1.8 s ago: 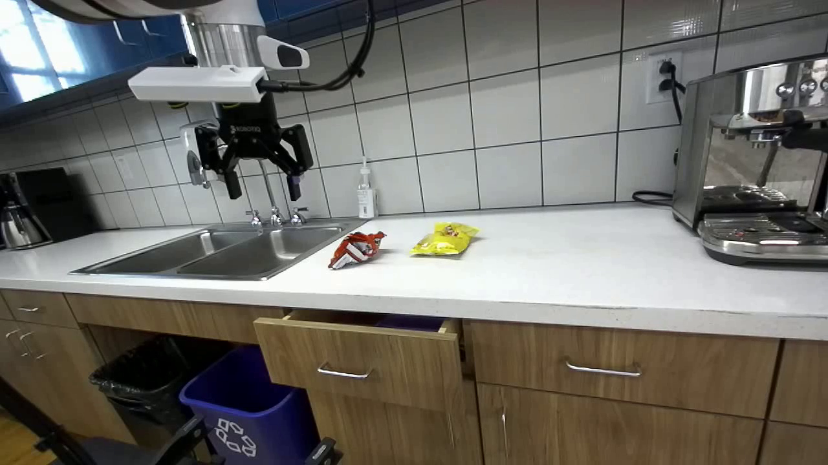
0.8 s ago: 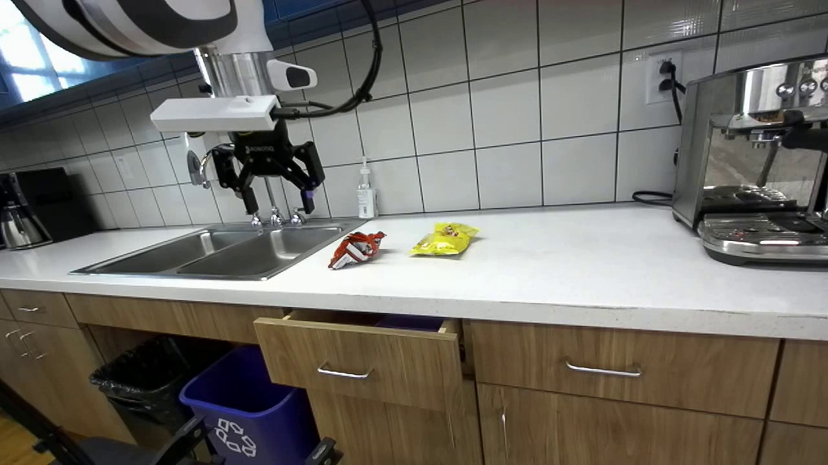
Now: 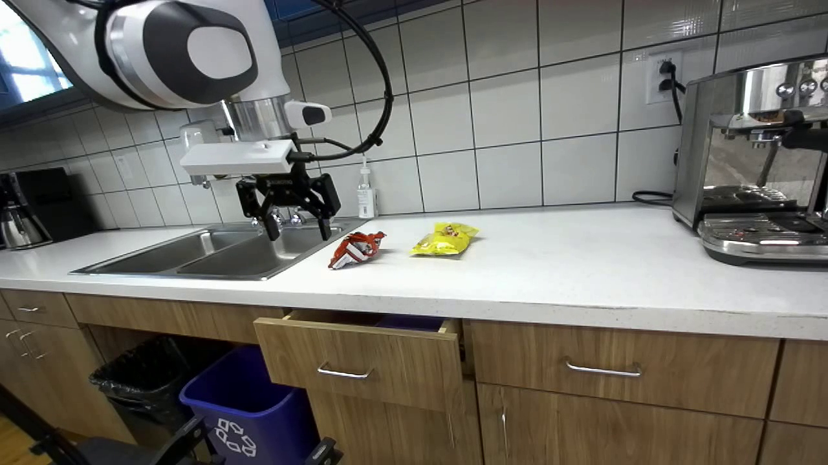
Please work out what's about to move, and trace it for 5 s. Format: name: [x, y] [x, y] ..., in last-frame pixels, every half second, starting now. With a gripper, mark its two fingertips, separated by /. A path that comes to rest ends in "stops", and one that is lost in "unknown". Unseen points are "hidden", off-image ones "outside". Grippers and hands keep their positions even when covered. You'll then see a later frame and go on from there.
gripper: [326, 236]/[277, 238] [333, 252]/[286, 253] [340, 267]/[294, 267] [348, 280]/[303, 279] [355, 294]/[310, 293] [364, 305]/[320, 304] [378, 306]/[336, 307] [386, 308]/[344, 309] [392, 314]/[351, 315] [397, 320]/[356, 321] [400, 324]/[360, 325]

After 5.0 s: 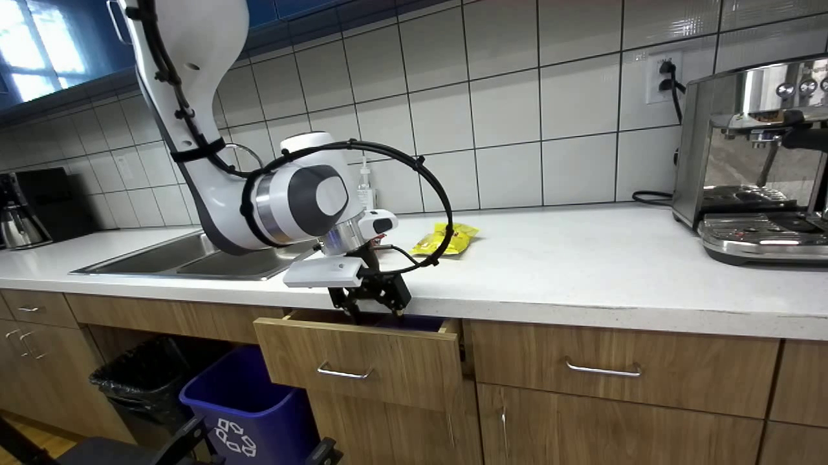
wooden drawer: [362, 359] [362, 359] [362, 359] [361, 360] [359, 363] [355, 368] [352, 372] [350, 374] stops
purple plastic bowl: [409, 327] [409, 327] [409, 327] [408, 328] [405, 332] [403, 337] [400, 341] [398, 344] stops
gripper: [400, 324]/[360, 325] [400, 325]/[360, 326] [400, 326]/[360, 326] [399, 328]/[359, 328] [396, 332]/[355, 332] [393, 337]/[351, 337] [387, 343]/[345, 344] [383, 353]/[340, 351] stops

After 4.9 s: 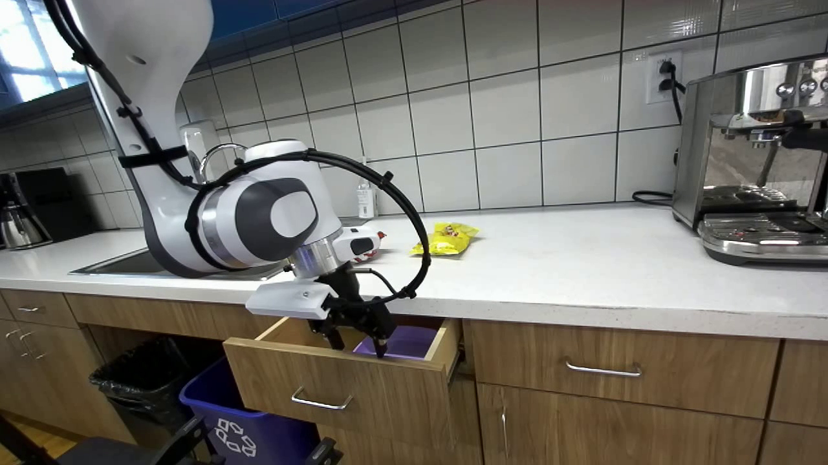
wooden drawer: [348, 377] [346, 380] [342, 383] [339, 387] stops
purple plastic bowl: [396, 347] [393, 351] [390, 356] [387, 360] stops
gripper: [382, 355]/[340, 352] [380, 359]/[336, 356] [376, 365]/[333, 362] [372, 371]/[327, 368] [368, 378]/[321, 375] [367, 374]/[322, 368] [363, 346]/[321, 340] [355, 308]/[314, 302] [351, 282]/[310, 276] [352, 262]/[311, 257] [362, 243]/[323, 241]

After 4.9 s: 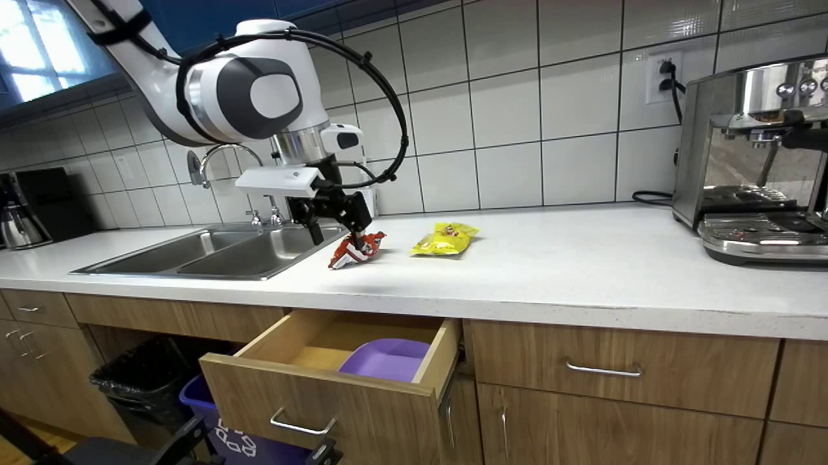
gripper: [360, 247]/[320, 244] [370, 234]/[331, 234] [376, 228]/[338, 229] [377, 224]/[340, 227] [371, 224]/[335, 229] [363, 228]/[328, 233] [365, 233]/[331, 238] [367, 237]/[334, 243] [369, 237]/[336, 243] [369, 244]/[335, 249] [364, 247]/[329, 252]

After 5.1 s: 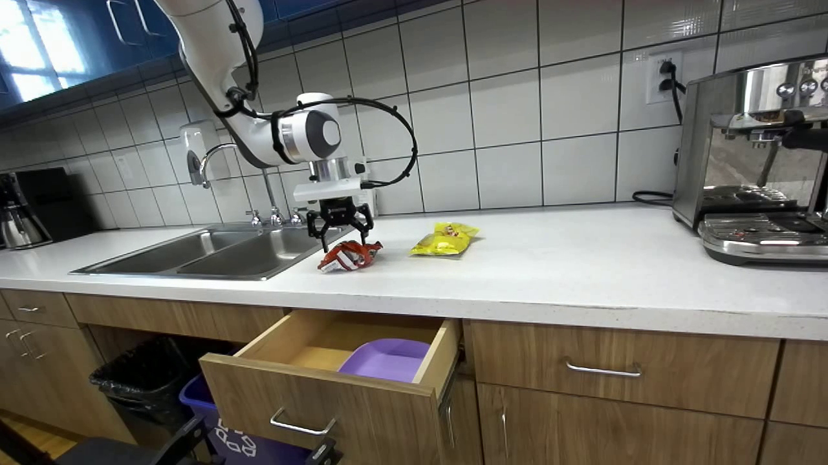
red chip bag: [349, 256] [351, 261] [352, 267] [354, 271] stops
gripper: [364, 247]/[329, 252] [364, 250]/[327, 255] [366, 256]/[327, 261] [368, 261]/[327, 266] [369, 265]/[326, 270] [368, 270]/[322, 274] [364, 259]/[318, 264] [358, 251]/[313, 257] [348, 248]/[305, 254] [346, 252]/[305, 258] [350, 258]/[309, 264]

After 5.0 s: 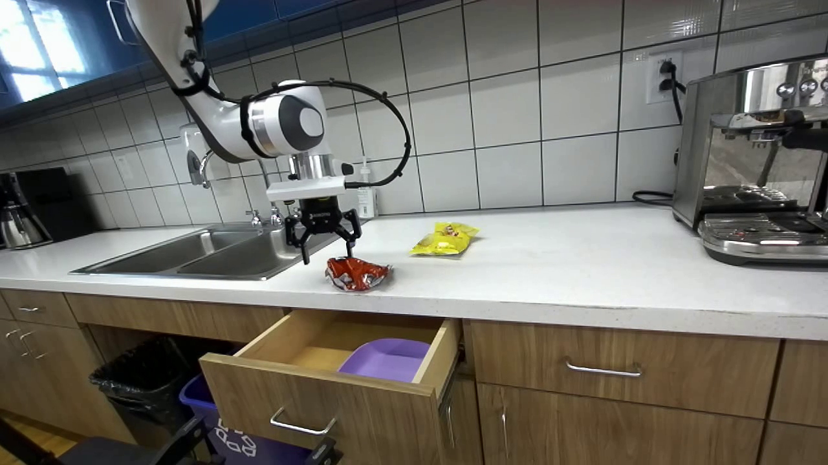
red chip bag: [357, 274] [357, 274] [360, 276] [363, 282] [374, 353] [389, 360] stops
gripper: [350, 258]/[309, 264] [350, 265]/[309, 270] [351, 271]/[309, 276] [349, 277]/[305, 282] [350, 280]/[303, 285] [346, 278]/[299, 283] [352, 267]/[306, 272] [364, 248]/[320, 252] [377, 230]/[335, 235] [391, 217]/[351, 222] [406, 207]/[368, 212]

